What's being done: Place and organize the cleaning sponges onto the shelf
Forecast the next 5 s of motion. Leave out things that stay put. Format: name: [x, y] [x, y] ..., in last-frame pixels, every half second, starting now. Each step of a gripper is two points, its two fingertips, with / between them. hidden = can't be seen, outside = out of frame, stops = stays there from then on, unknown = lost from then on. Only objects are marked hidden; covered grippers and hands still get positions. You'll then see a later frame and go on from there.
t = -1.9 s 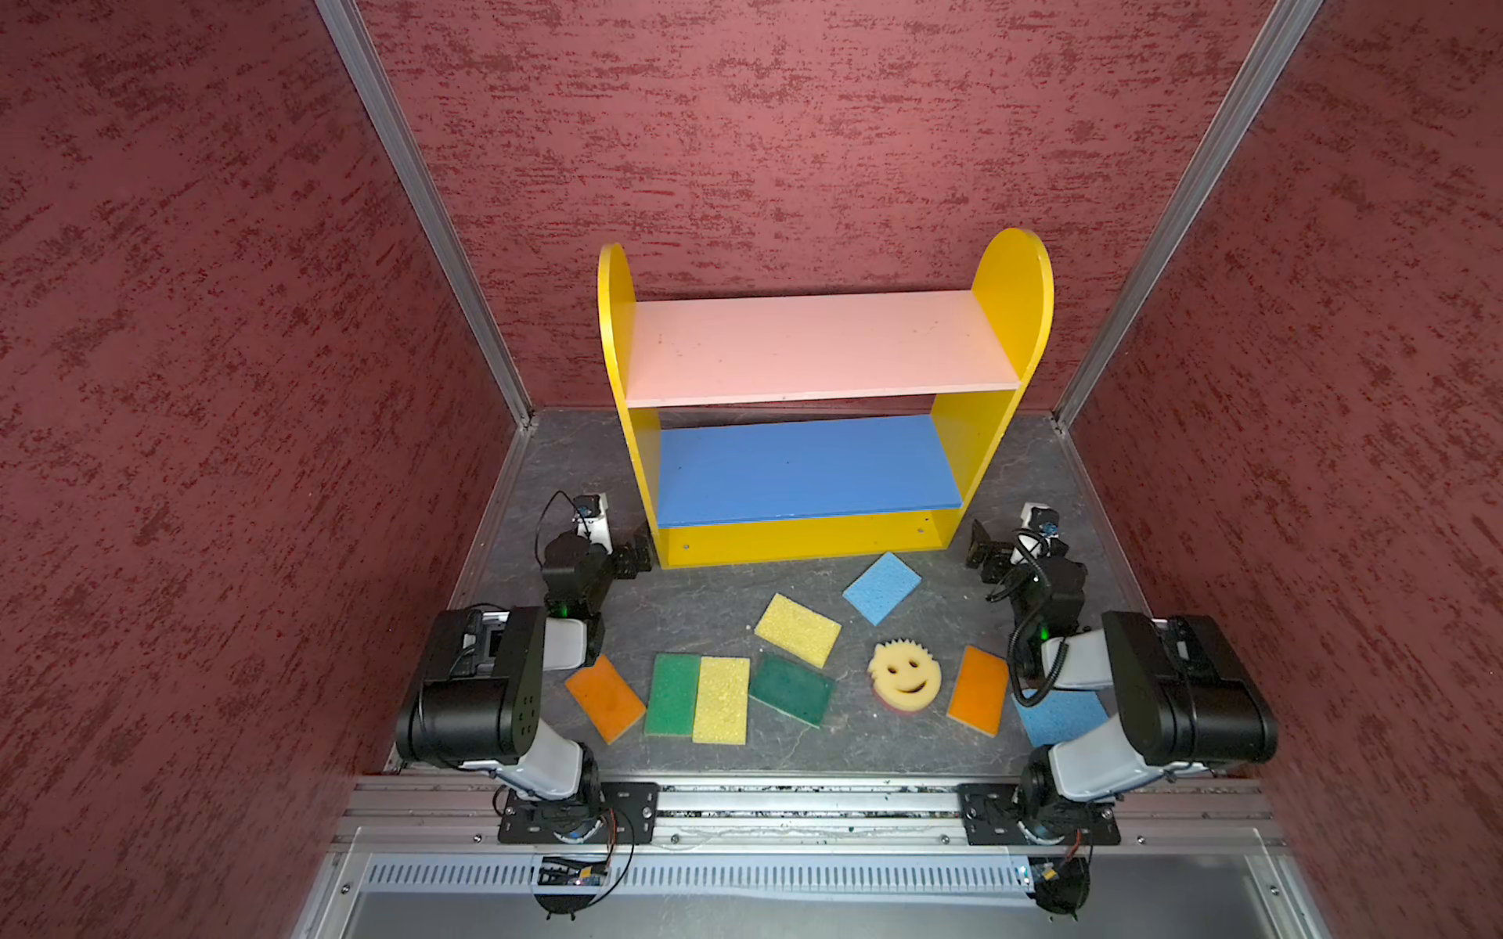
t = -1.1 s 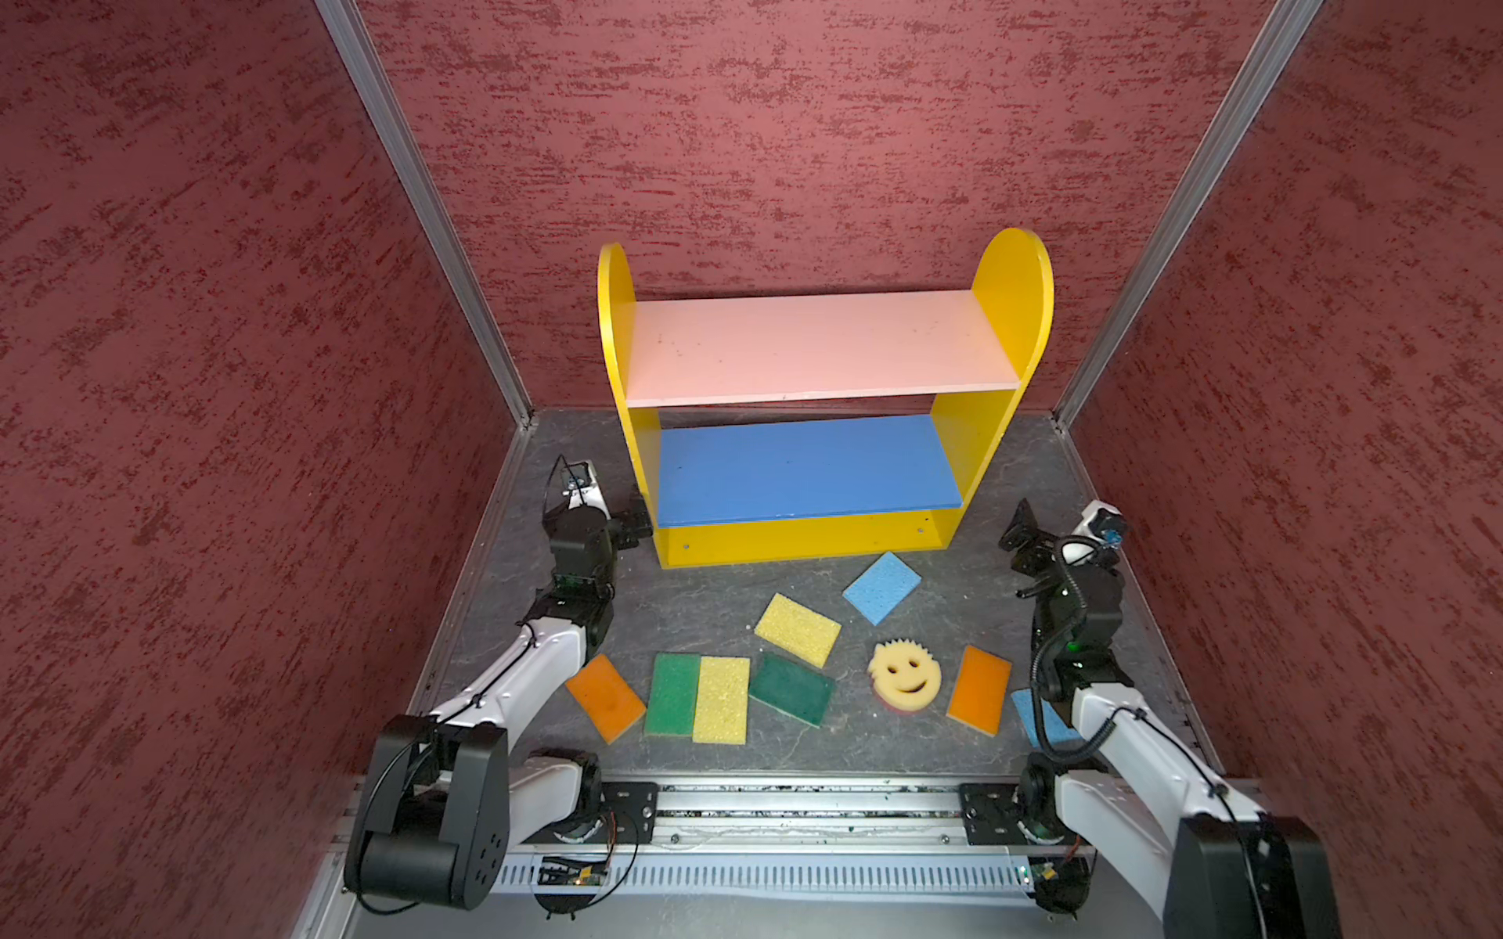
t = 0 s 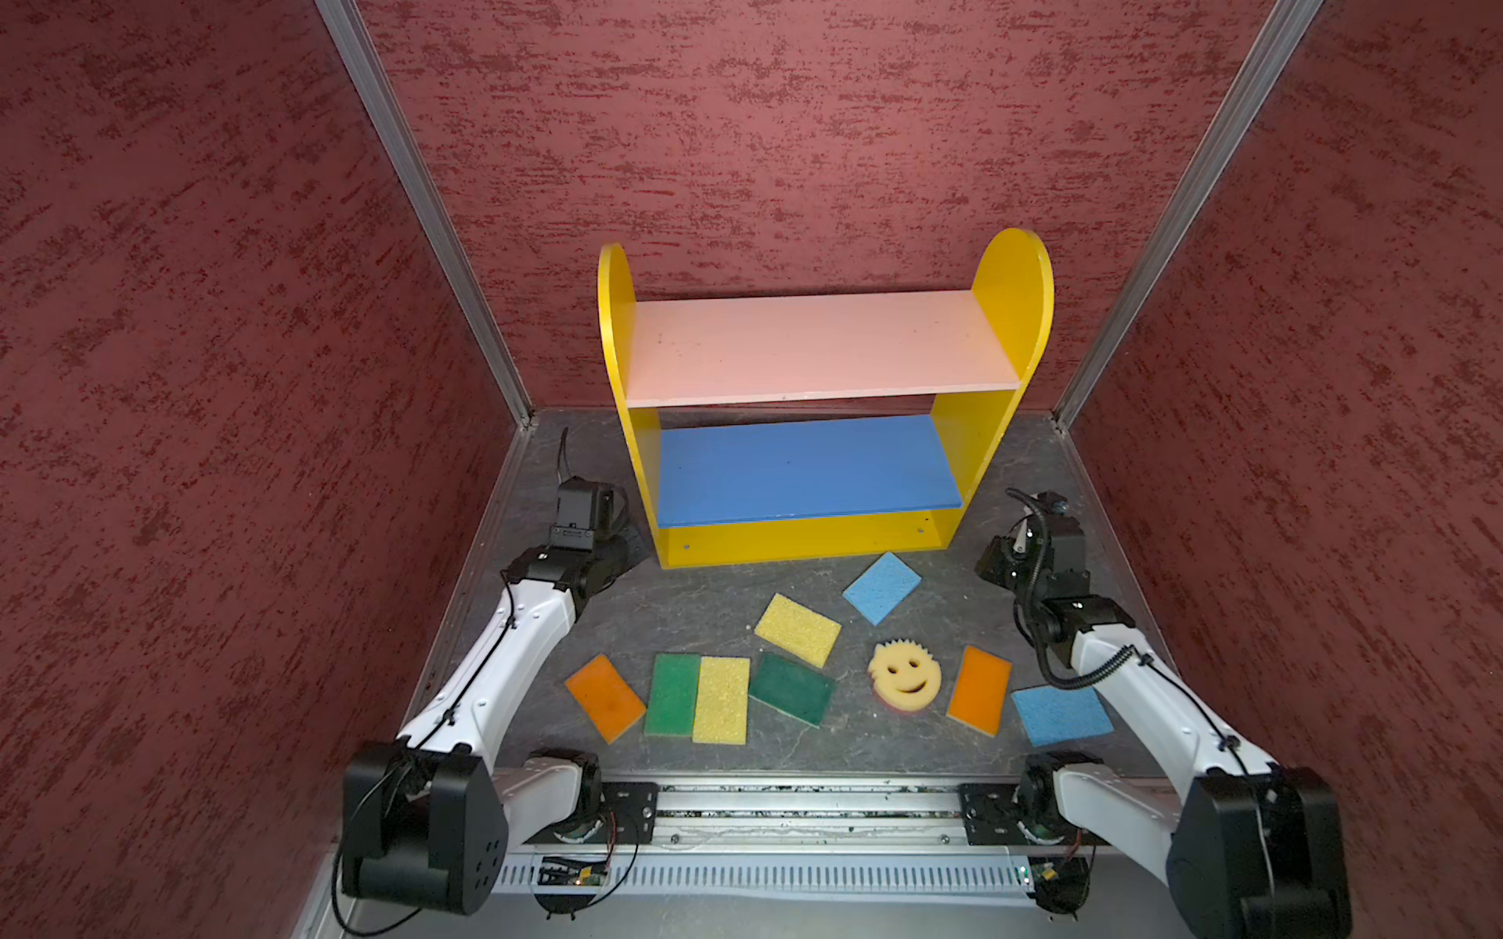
yellow sponge: [721, 700] [721, 700] [721, 700] [721, 700] [721, 700] [721, 700] [721, 700] [723, 700] [737, 688] [766, 662] [768, 660]
yellow sponge: [796, 629] [796, 629] [796, 629] [796, 629] [796, 629] [796, 629] [796, 629] [797, 629] [806, 624] [824, 610] [824, 610]
dark green sponge: [791, 688] [791, 688] [791, 688] [791, 688] [791, 688] [791, 688] [791, 688] hidden hidden [834, 685] [834, 683]
robot's left gripper: [631, 543]/[632, 542] [647, 522]/[649, 522] [653, 509]/[654, 508] [647, 527]/[649, 527] [630, 590]/[643, 584] [625, 617]/[653, 602] [635, 623]/[650, 614] [626, 641]/[657, 619] [630, 638]/[664, 613] [634, 634]/[669, 608] [643, 607]/[676, 580]
robot's right gripper: [992, 545]/[992, 545] [971, 516]/[971, 516] [961, 504]/[961, 504] [926, 545]/[926, 545] [871, 610]/[882, 609] [758, 640]/[784, 632] [719, 651]/[741, 641] [701, 679]/[722, 668] [727, 663]/[750, 655] [766, 626]/[791, 619] [895, 607]/[934, 615]

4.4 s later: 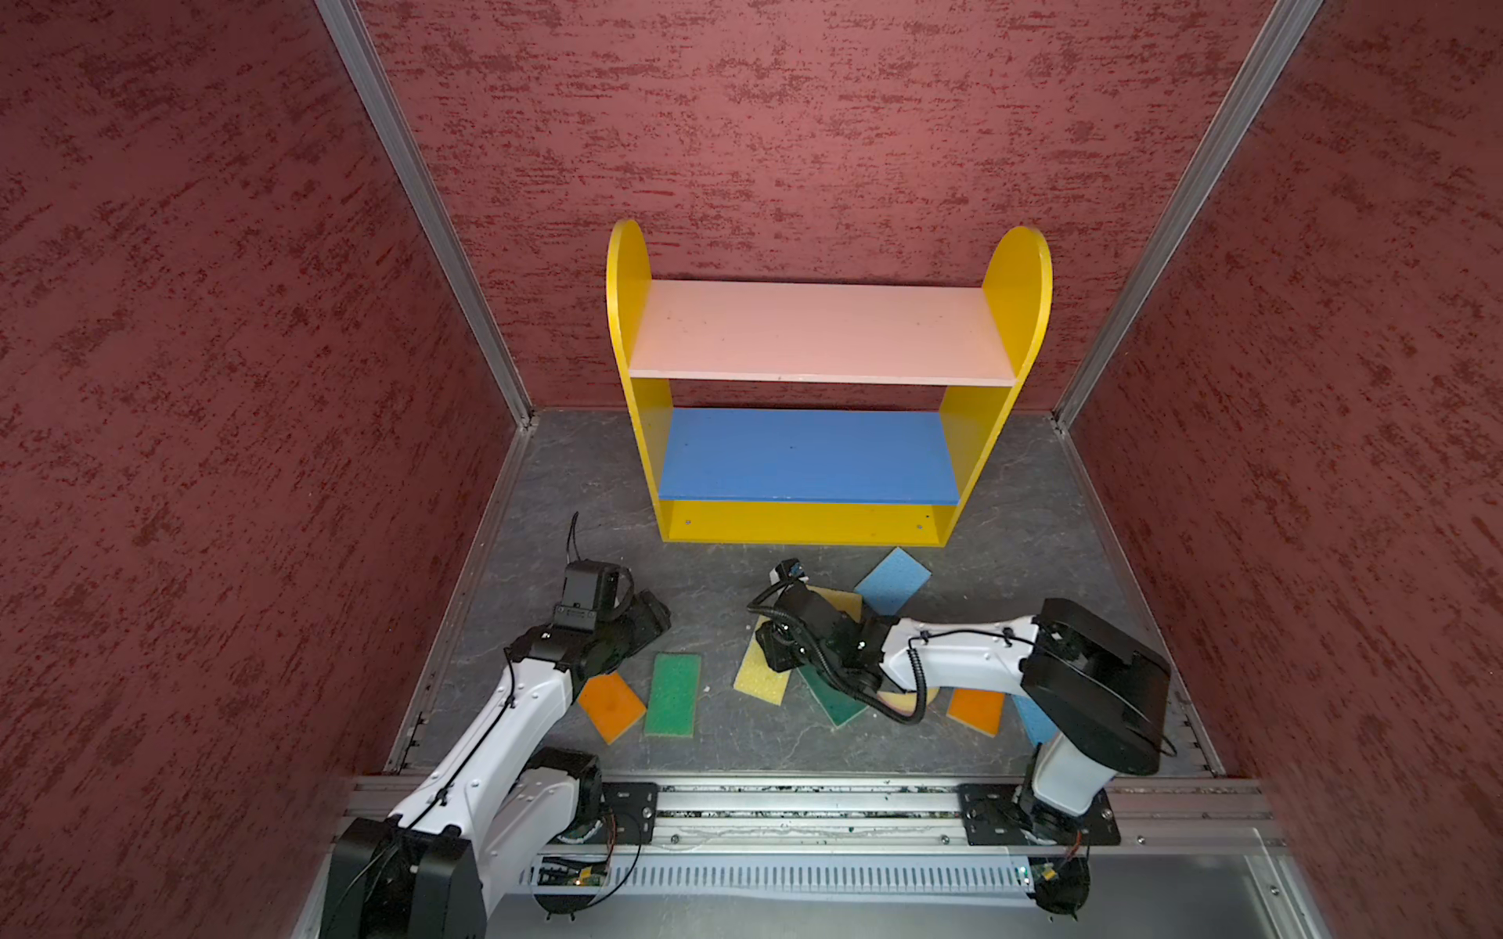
orange sponge: [979, 690] [979, 690] [979, 690] [979, 690] [968, 657] [968, 655] [968, 655] hidden hidden [968, 655] [968, 655]
robot's left gripper: [632, 638]/[667, 611] [642, 607]/[674, 581] stops
robot's right gripper: [758, 635]/[782, 629] [872, 602]/[911, 607] [929, 614]/[967, 631] [948, 640]/[982, 658] [938, 602]/[969, 618] [943, 580]/[969, 591] [945, 623]/[972, 635] [850, 620]/[878, 615] [836, 636]/[862, 629] [909, 617]/[944, 622] [903, 600]/[932, 612]

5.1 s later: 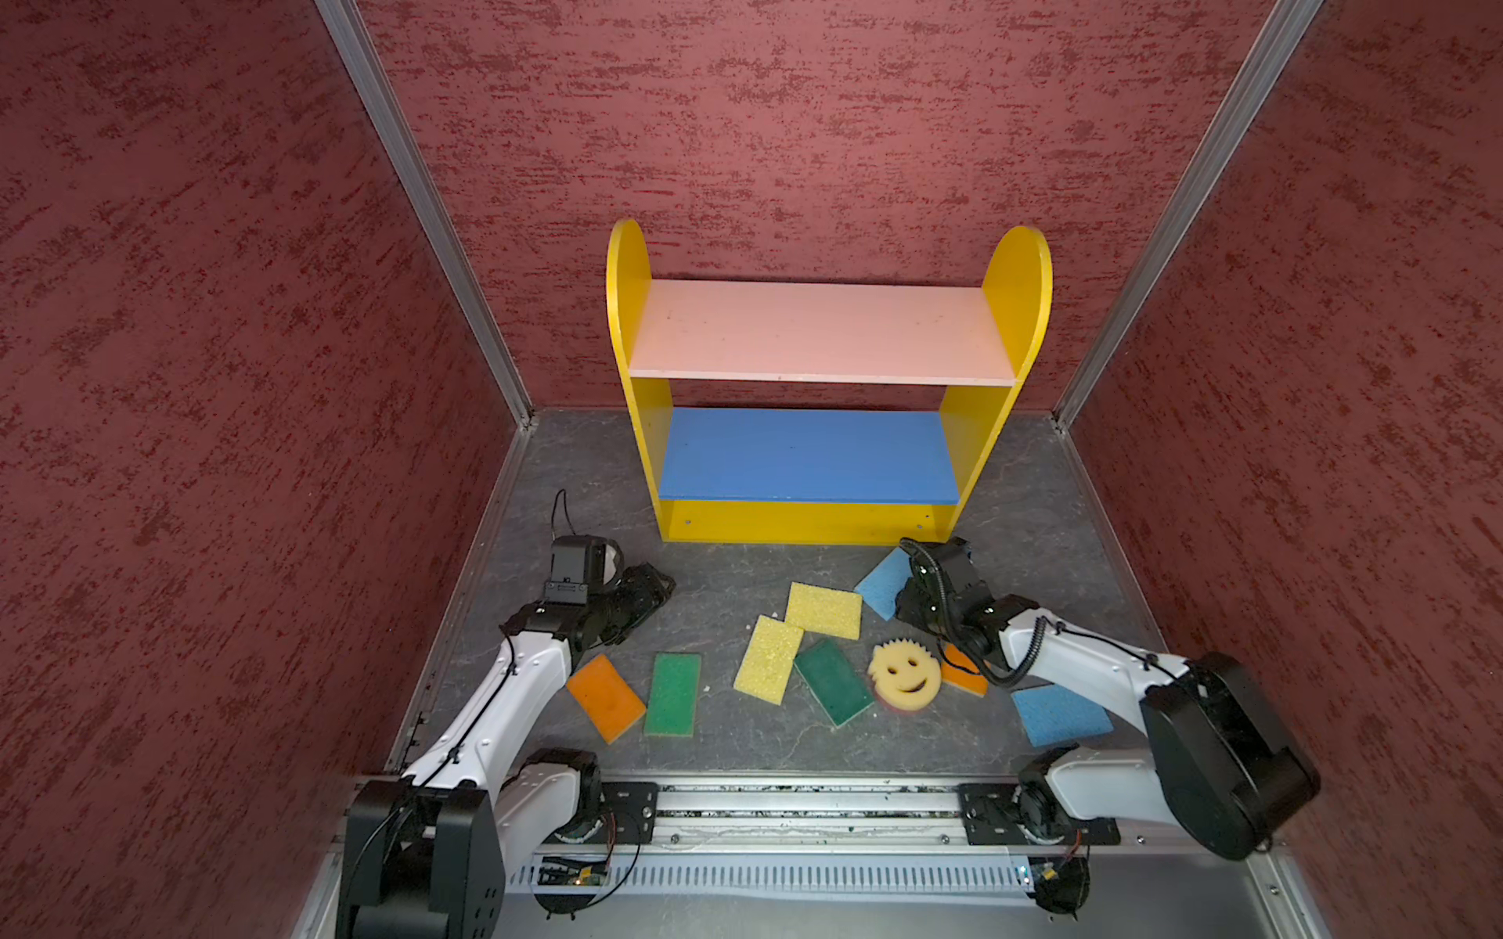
blue sponge: [890, 582] [891, 574] [892, 565] [834, 581] [790, 586] [767, 581] [749, 575] [741, 572] [735, 577] [725, 560] [717, 545]
robot's left gripper: [645, 609]/[673, 583] [643, 612]/[672, 586] [650, 611]/[678, 584] [705, 602]/[736, 584] [756, 612]/[780, 600] [771, 594]/[772, 593] [752, 589]/[754, 588] [744, 583]/[745, 582] [709, 590]/[735, 572] [640, 600]/[676, 579] [645, 640]/[681, 619]
robot's right gripper: [897, 598]/[925, 610] [893, 591]/[898, 594] [905, 582]/[905, 582] [862, 596]/[862, 596] [790, 597]/[790, 597] [774, 598]/[791, 598] [759, 608]/[773, 611] [745, 606]/[752, 611] [742, 611]/[742, 611] [726, 591]/[726, 591] [718, 571]/[718, 571]

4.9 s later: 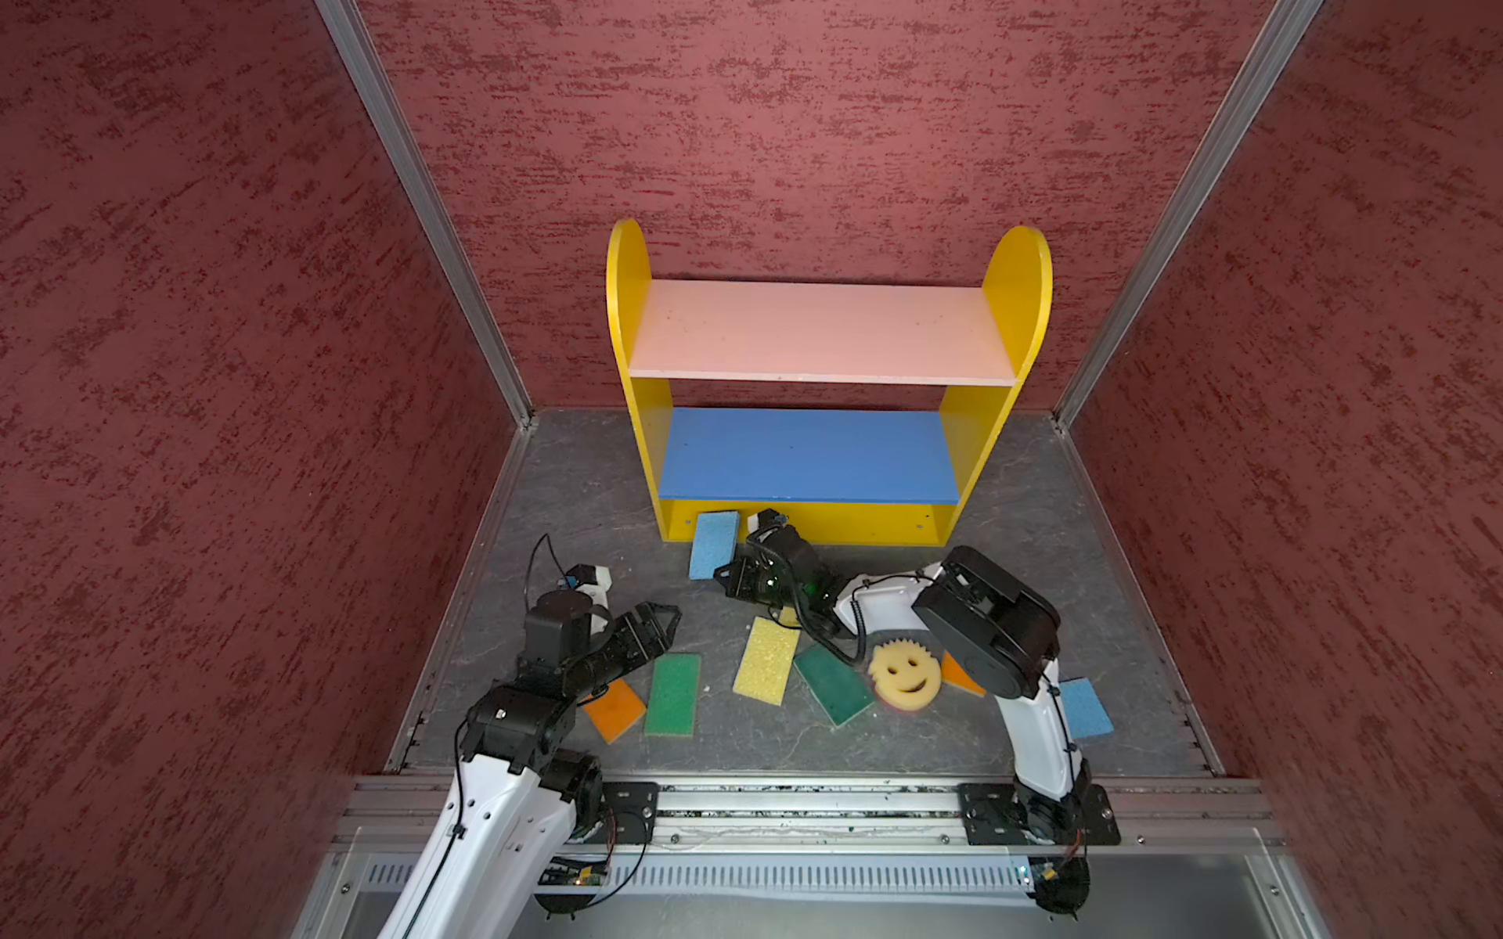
blue sponge: [714, 545] [725, 544] [723, 540] [723, 540] [723, 540] [725, 536] [727, 532] [728, 531] [728, 528] [725, 513] [723, 505]
robot's left gripper: [641, 634]/[679, 613] [653, 643]/[687, 623] [660, 654]/[691, 636] [664, 653]/[696, 635] stops
robot's right gripper: [716, 573]/[716, 573] [729, 565]/[735, 567] [734, 568]/[750, 574] [723, 587]/[723, 587] [718, 563]/[718, 563] [727, 550]/[727, 550] [726, 560]/[726, 560] [728, 574]/[728, 574] [730, 556]/[730, 556] [727, 534]/[727, 534] [722, 530]/[722, 530]

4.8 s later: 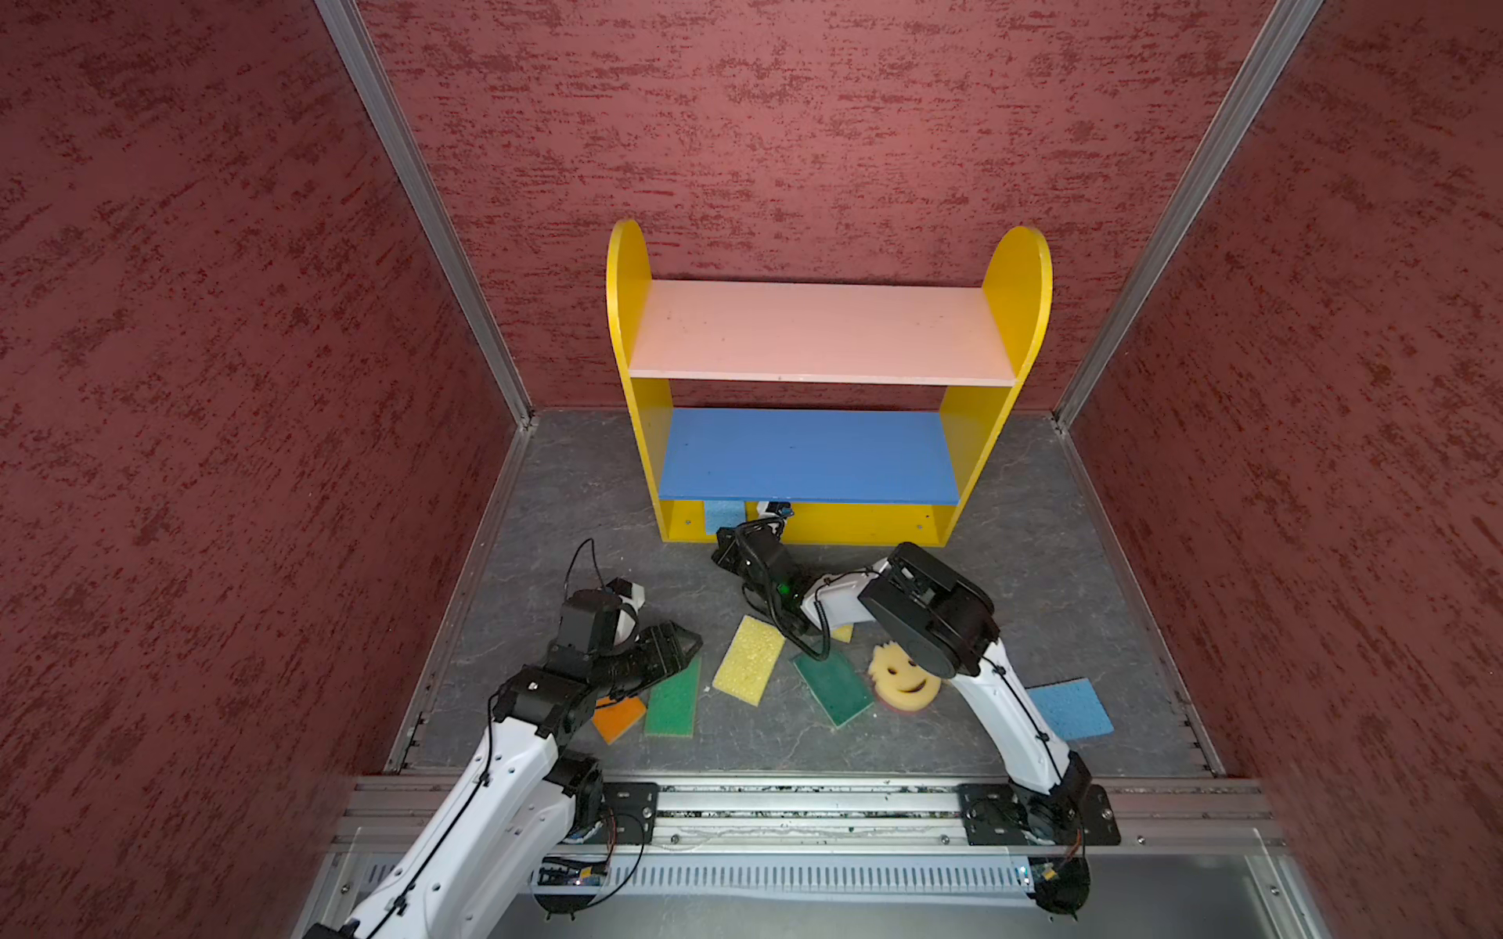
blue sponge: [1062, 714] [1062, 714] [1062, 714] [1062, 714] [1062, 714] hidden hidden [1044, 697] [1004, 648] [983, 618] [977, 612]
orange sponge: hidden hidden hidden [968, 655] [968, 655] [968, 655] [968, 655] [967, 654] [948, 641] [932, 631] [927, 630]
robot's left gripper: [670, 659]/[701, 642] [670, 661]/[702, 643] [670, 661]/[702, 643] [657, 627]/[691, 608] [625, 597]/[670, 565] [611, 580]/[656, 547] [617, 590]/[661, 556] [621, 597]/[664, 564] stops
robot's right gripper: [722, 530]/[722, 530] [719, 529]/[719, 529] [722, 535]/[722, 535] [764, 541]/[764, 541] [880, 591]/[896, 599] [933, 621]/[979, 658] [1013, 627]/[1052, 680] [1016, 646]/[1051, 699] [955, 576]/[988, 611] [971, 579]/[1006, 614] [975, 600]/[1005, 630]

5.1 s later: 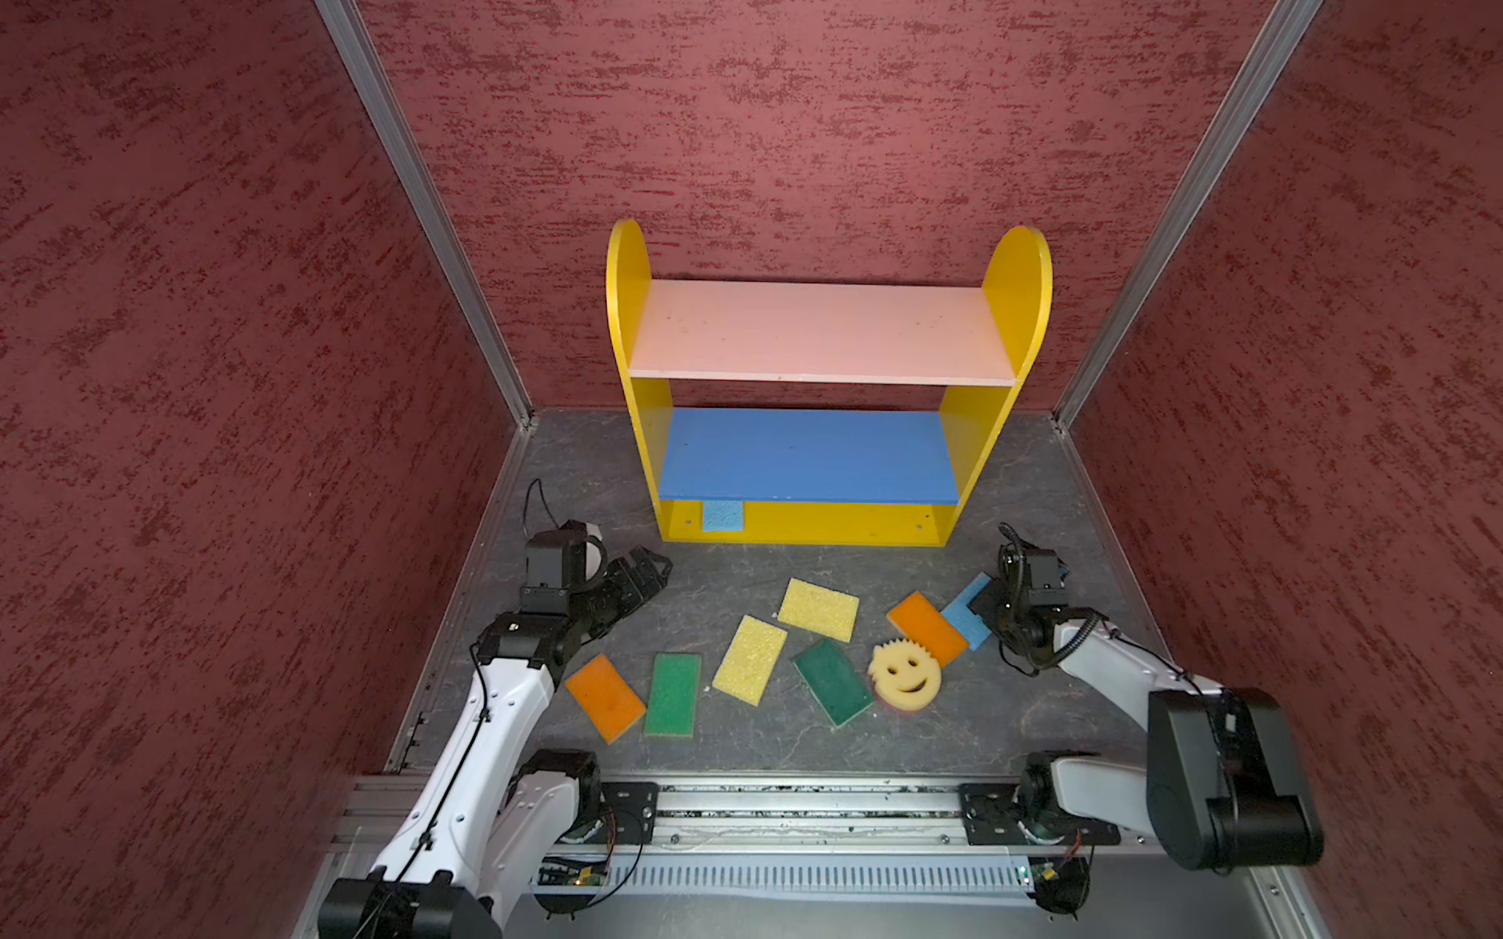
blue sponge: [975, 610] [976, 618] [981, 611] [952, 587] [874, 577] [818, 575] [775, 573] [762, 569] [758, 568] [755, 567] [772, 564]
robot's left gripper: [629, 596]/[670, 564] [629, 598]/[669, 565] [631, 599]/[670, 567] [660, 592]/[696, 566] [680, 586]/[719, 563] [700, 577]/[730, 558] [738, 582]/[763, 569] [752, 573]/[756, 571] [750, 571]/[753, 570] [747, 568]/[750, 566] [710, 567]/[742, 552]
robot's right gripper: [974, 598]/[997, 621] [986, 619]/[986, 619] [1000, 616]/[1000, 616] [979, 591]/[979, 591] [869, 572]/[869, 572] [832, 569]/[832, 569] [781, 565]/[781, 565] [771, 562]/[773, 561] [765, 589]/[786, 588] [763, 590]/[769, 591] [777, 586]/[778, 586]

